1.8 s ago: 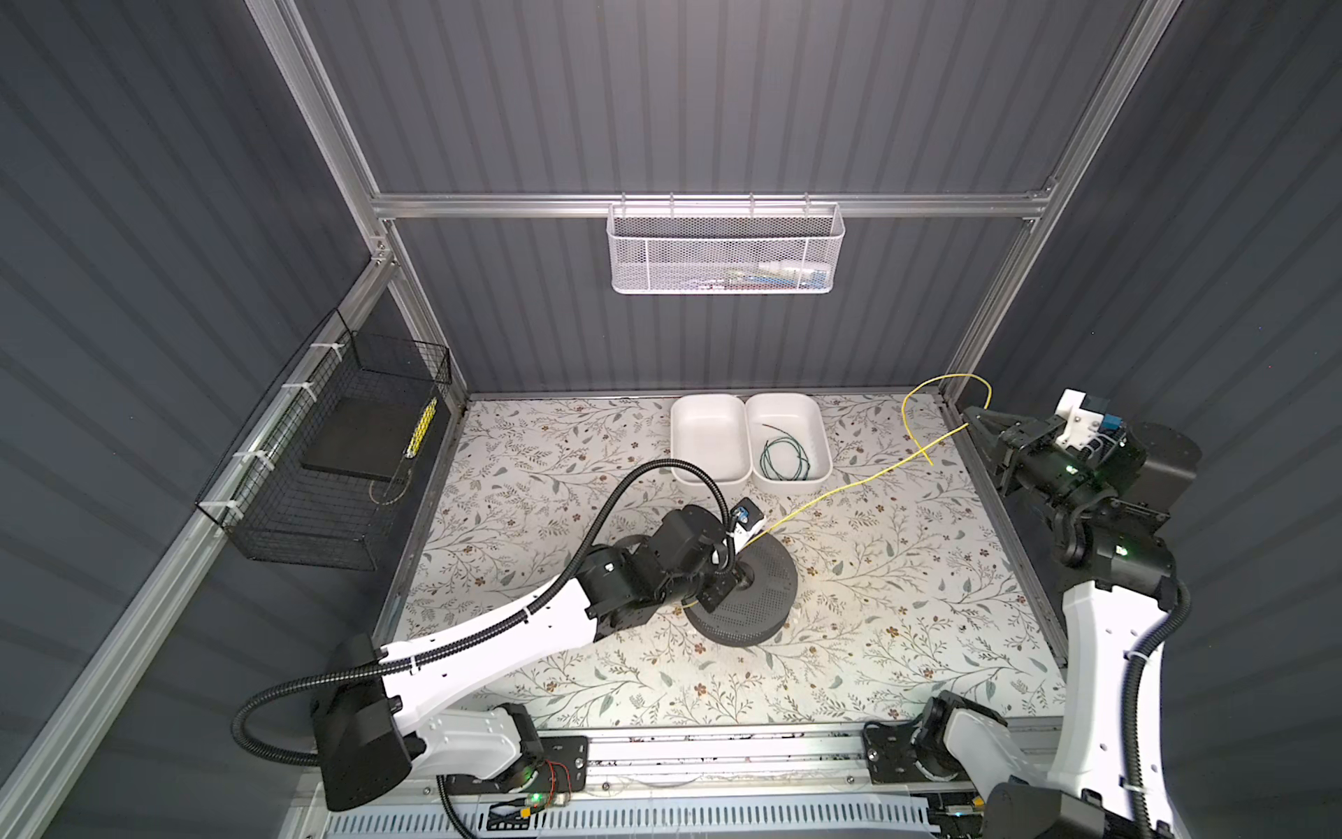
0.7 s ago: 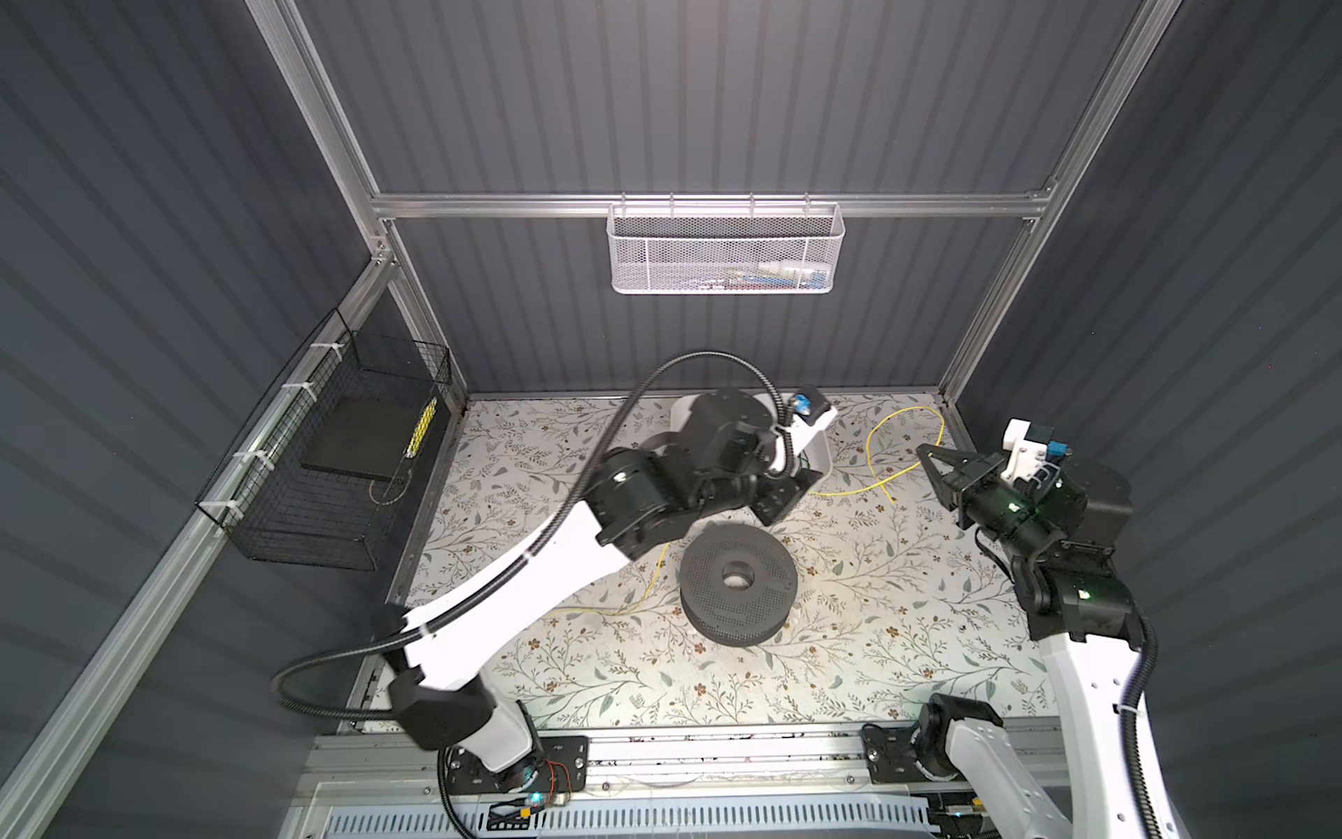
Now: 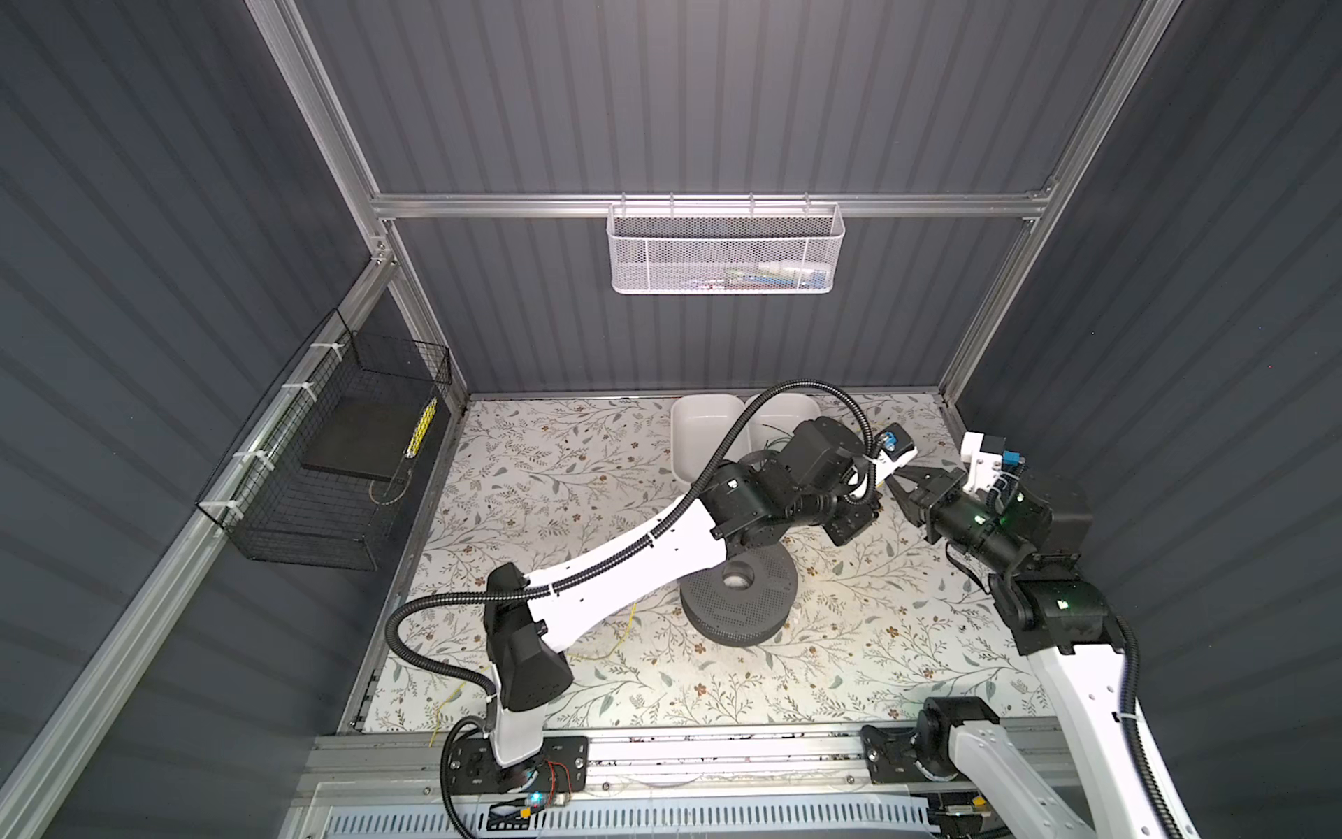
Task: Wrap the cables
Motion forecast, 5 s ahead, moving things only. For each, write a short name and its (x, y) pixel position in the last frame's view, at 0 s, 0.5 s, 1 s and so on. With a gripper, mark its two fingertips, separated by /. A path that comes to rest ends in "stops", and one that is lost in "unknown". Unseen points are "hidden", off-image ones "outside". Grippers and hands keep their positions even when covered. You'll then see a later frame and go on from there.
yellow cable: (807, 514) (807, 514) (793, 518) (728, 512) (702, 510) (702, 510) (702, 510) (695, 503) (692, 486) (683, 488) (672, 484)
robot's left gripper: (873, 489)/(880, 498) (868, 498)/(874, 506) (854, 506)/(855, 508) (821, 471)/(822, 472) (830, 473)/(831, 475) (832, 470)/(833, 471) (834, 467)/(835, 469) (816, 457)/(817, 458) (728, 474)/(729, 475) (697, 479)/(699, 481) (698, 476)/(699, 477)
robot's right gripper: (881, 469)/(881, 469) (877, 471)/(877, 471) (880, 467)/(885, 478) (859, 489)/(865, 500) (814, 491)/(816, 505) (823, 484)/(818, 504) (814, 461)/(804, 480) (812, 488)/(812, 488) (880, 479)/(881, 480) (902, 470)/(903, 470) (871, 503)/(898, 504)

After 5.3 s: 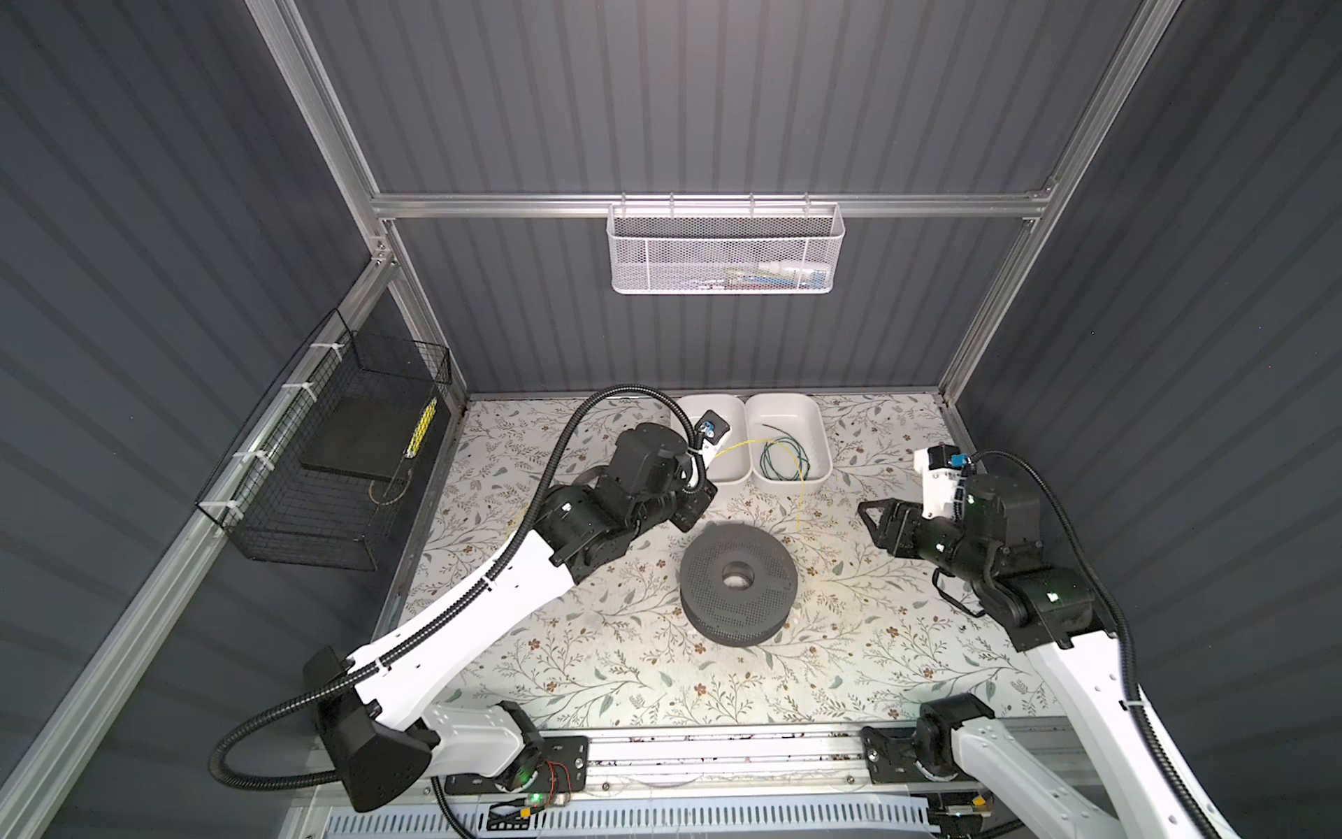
yellow cable: (667, 480) (675, 474) (684, 476) (684, 476) (680, 471) (675, 460) (674, 457) (676, 476) (702, 490) (716, 516) (705, 514)
robot's left gripper: (702, 468)/(704, 469) (714, 458)/(716, 460) (719, 463)/(721, 464) (720, 465)/(722, 466) (717, 462)/(719, 464) (685, 439)/(687, 440) (686, 452)/(688, 454) (704, 462)/(706, 463) (760, 470)/(761, 471) (776, 485)/(788, 493) (583, 492)/(642, 494)
robot's right gripper: (859, 505)/(885, 507) (856, 489)/(866, 510) (853, 460)/(861, 486) (834, 486)/(840, 491) (837, 494)/(837, 494) (864, 512)/(864, 512) (878, 506)/(884, 506) (867, 504)/(898, 511) (803, 458)/(811, 484) (790, 451)/(790, 451) (835, 446)/(835, 446)

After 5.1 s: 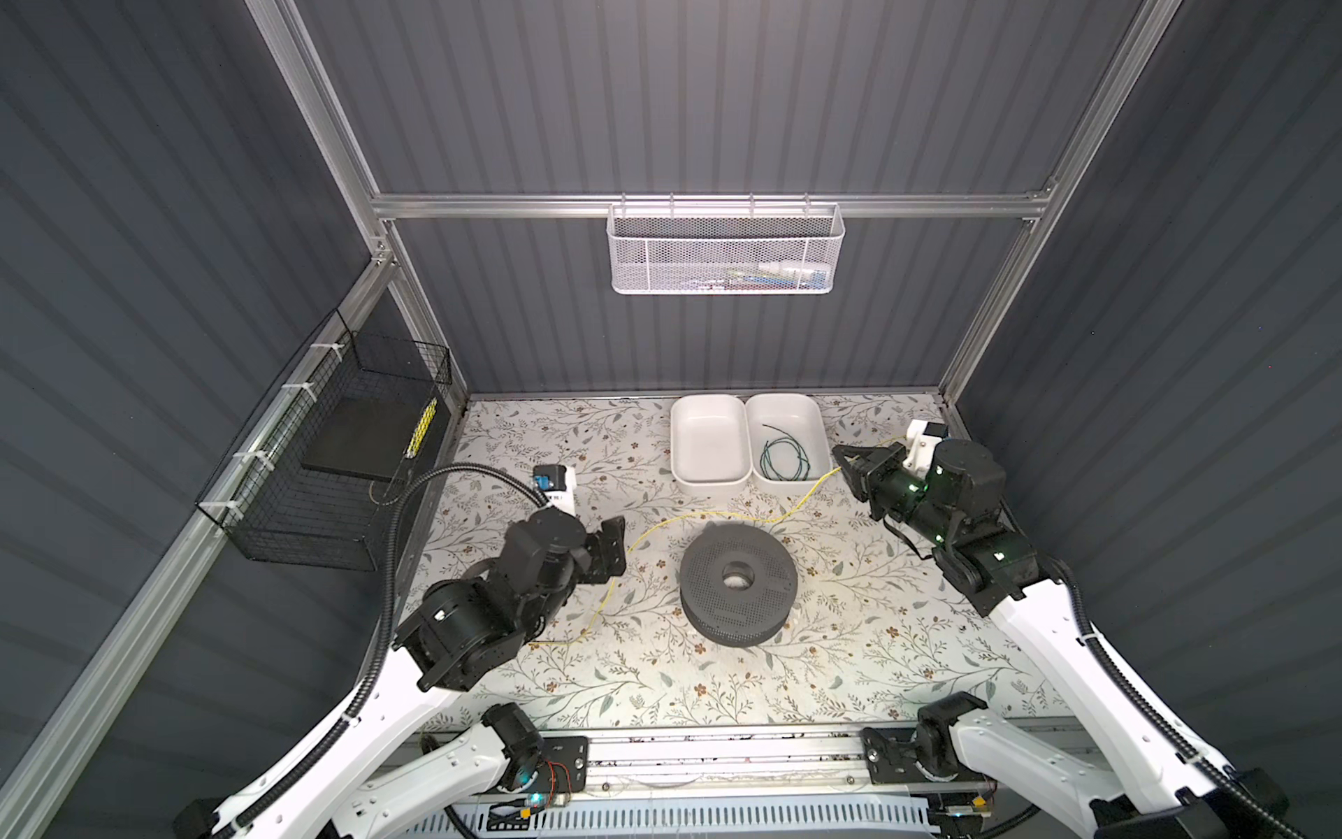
yellow cable: (702, 514) (714, 518) (715, 515) (710, 494) (730, 454) (770, 446) (775, 443) (787, 463) (828, 491) (883, 477) (890, 475)
robot's left gripper: (571, 524)/(626, 523) (602, 609)/(630, 610) (627, 607)/(629, 607) (674, 567)/(675, 567) (718, 513)/(719, 514) (769, 479)/(770, 480) (775, 475)/(777, 476) (781, 468)/(788, 470) (663, 458)/(715, 473) (658, 577)/(690, 587) (688, 574)/(702, 578)
robot's right gripper: (836, 447)/(836, 447) (847, 451)/(847, 452) (865, 451)/(865, 451) (881, 438)/(891, 468) (883, 478)/(894, 500) (770, 534)/(786, 532) (750, 507)/(763, 505) (758, 503)/(758, 503) (803, 507)/(803, 507) (847, 504)/(847, 504) (851, 507)/(851, 507)

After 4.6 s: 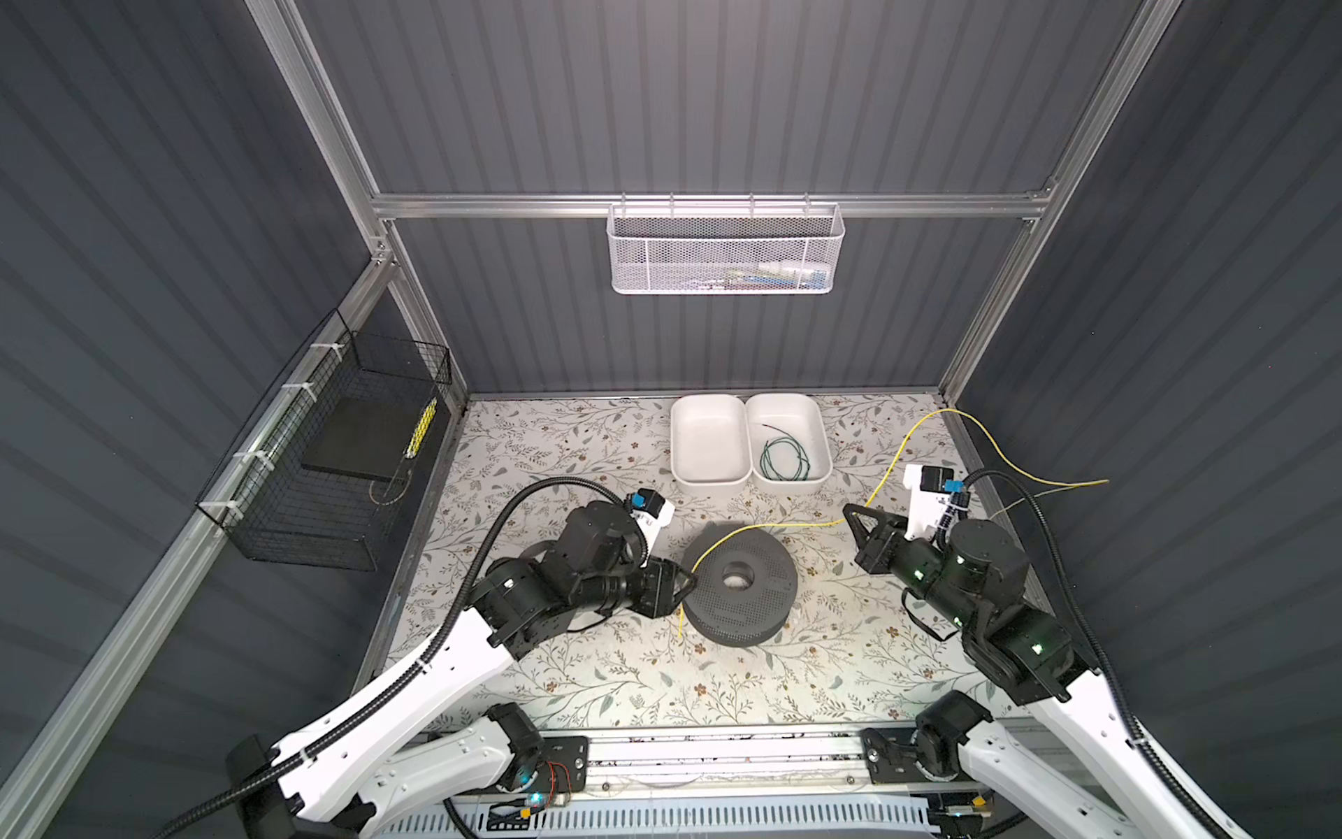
yellow cable: (887, 476) (891, 475) (896, 473) (885, 444) (879, 434) (881, 433) (877, 440) (894, 425) (933, 426) stops
robot's left gripper: (675, 575)/(698, 583) (690, 575)/(700, 578) (693, 579)/(699, 581) (706, 567)/(708, 567) (731, 545)/(732, 545) (746, 538)/(747, 538) (750, 542)/(752, 542) (747, 544)/(753, 546) (653, 553)/(694, 558) (647, 586)/(678, 574) (671, 594)/(690, 584)
robot's right gripper: (847, 506)/(847, 506) (853, 506)/(853, 506) (856, 503)/(856, 504) (841, 495)/(857, 501) (820, 498)/(829, 511) (771, 499)/(779, 511) (752, 494)/(758, 504) (751, 497)/(751, 497) (779, 501)/(779, 501) (786, 513)/(786, 513) (786, 514)/(786, 515)

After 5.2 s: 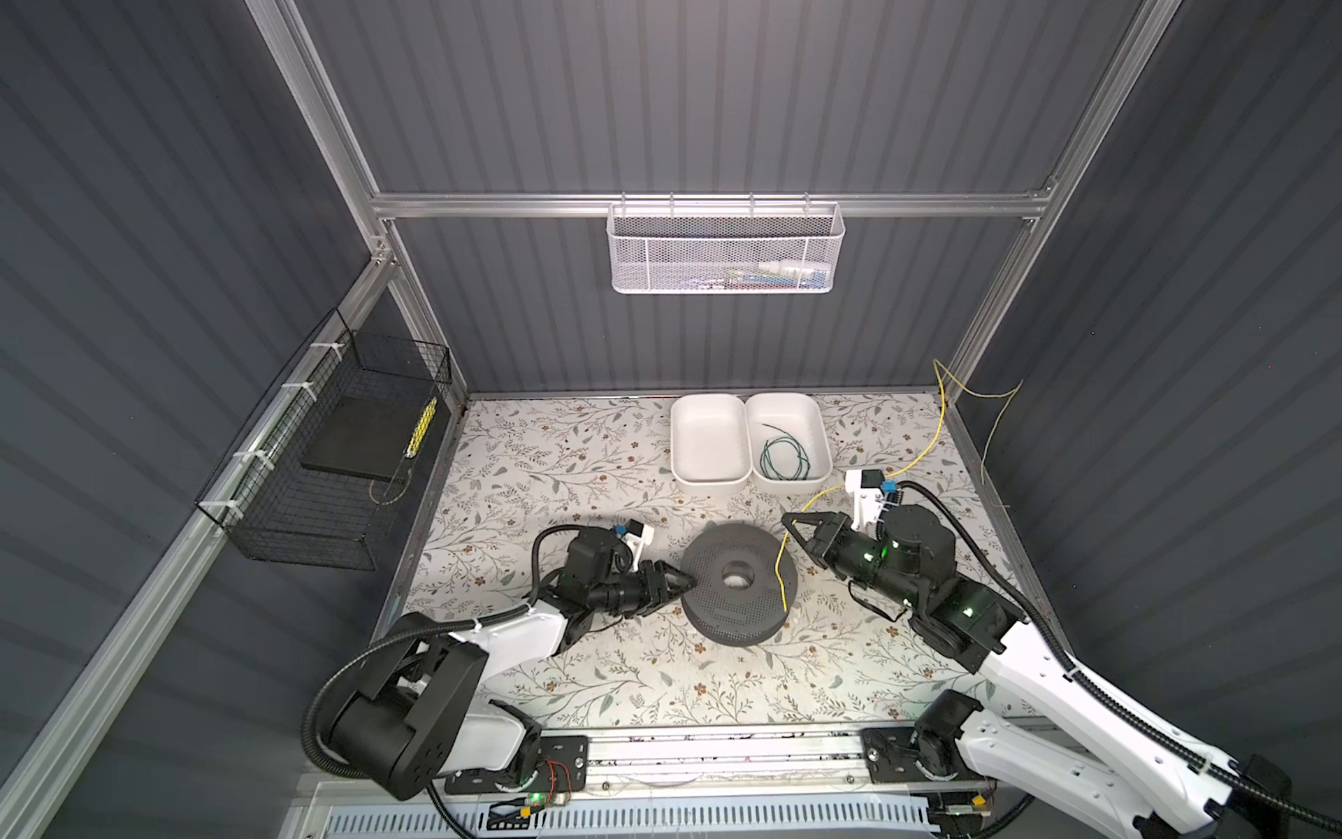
yellow cable: (937, 432) (937, 432) (939, 432) (946, 432) (958, 437) (960, 438) (958, 438) (955, 438) (943, 433) (899, 408) (872, 406)
dark grey spool: (738, 583) (742, 581) (725, 556) (709, 524) (712, 528) (711, 537) stops
robot's left gripper: (683, 591)/(696, 583) (693, 585)/(697, 582) (689, 548)/(690, 547) (698, 518)/(701, 517) (725, 522)/(728, 522) (730, 532)/(733, 532) (732, 534)/(735, 534) (724, 535)/(747, 537) (711, 505)/(757, 512) (652, 544)/(700, 550) (671, 537)/(705, 542)
robot's right gripper: (785, 515)/(785, 515) (786, 517)/(786, 517) (789, 517)/(789, 517) (791, 517)/(791, 517) (801, 516)/(802, 516) (805, 518)/(805, 518) (807, 519)/(807, 519) (810, 520)/(810, 521) (793, 517)/(793, 517) (723, 468)/(723, 469) (708, 465)/(708, 465)

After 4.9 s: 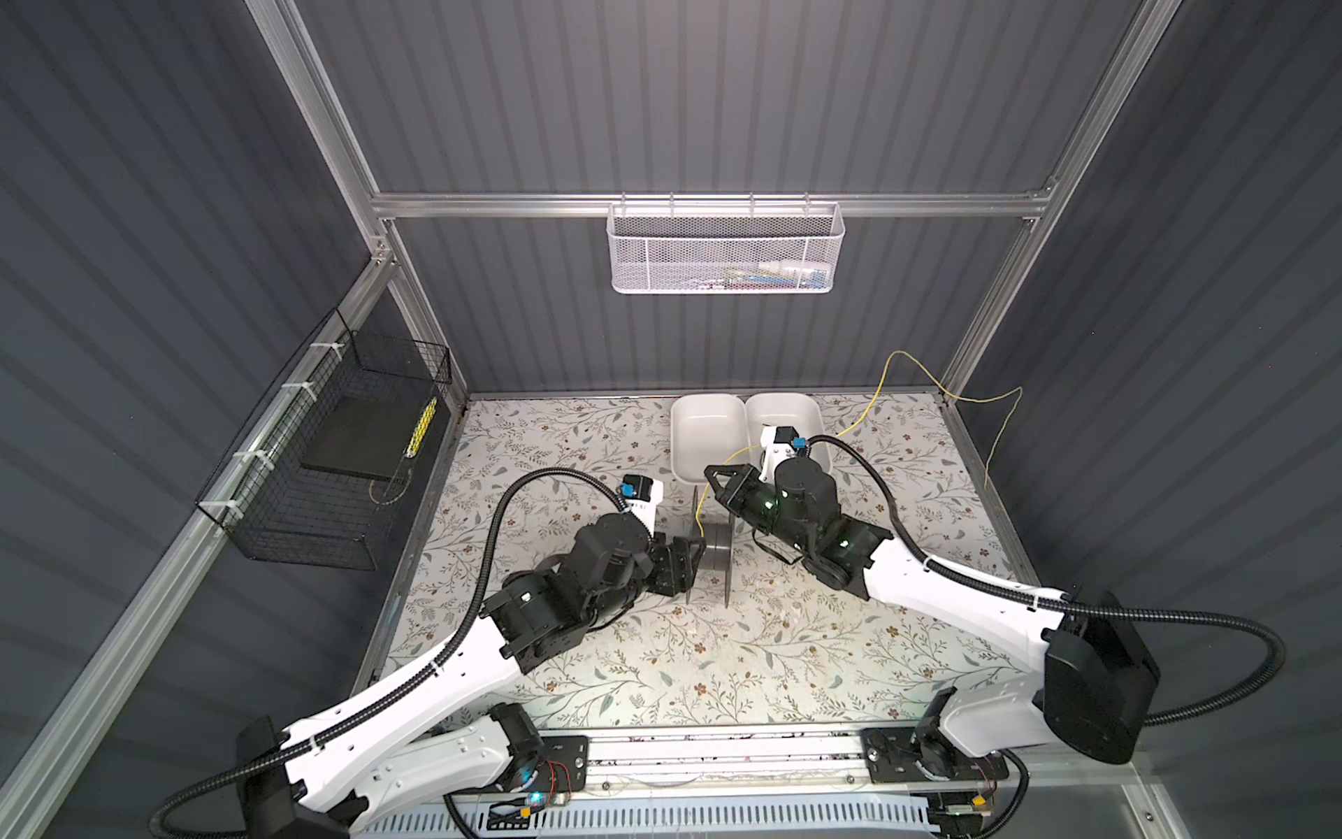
yellow cable: (872, 405) (872, 411) (874, 421) (872, 427) (870, 432) (837, 449) (830, 468) (800, 489) (769, 510) (741, 525) (743, 526)
dark grey spool: (711, 545) (709, 550) (709, 552) (709, 555) (709, 564) (684, 581) (656, 596) (645, 599) (634, 602) stops
robot's left gripper: (666, 538)/(704, 543) (674, 538)/(708, 542) (684, 536)/(710, 538) (689, 539)/(702, 540) (689, 542)/(693, 543) (663, 556)/(667, 557) (638, 565)/(642, 566) (621, 573)/(625, 574) (608, 575)/(612, 576) stops
robot's right gripper: (708, 466)/(708, 466) (714, 475)/(714, 475) (718, 483)/(718, 483) (717, 484)/(717, 484) (712, 484)/(712, 484) (734, 480)/(739, 493) (877, 465)/(892, 492) (875, 421)/(888, 453) (865, 395)/(865, 418) (897, 397)/(896, 423) (890, 429)/(886, 459)

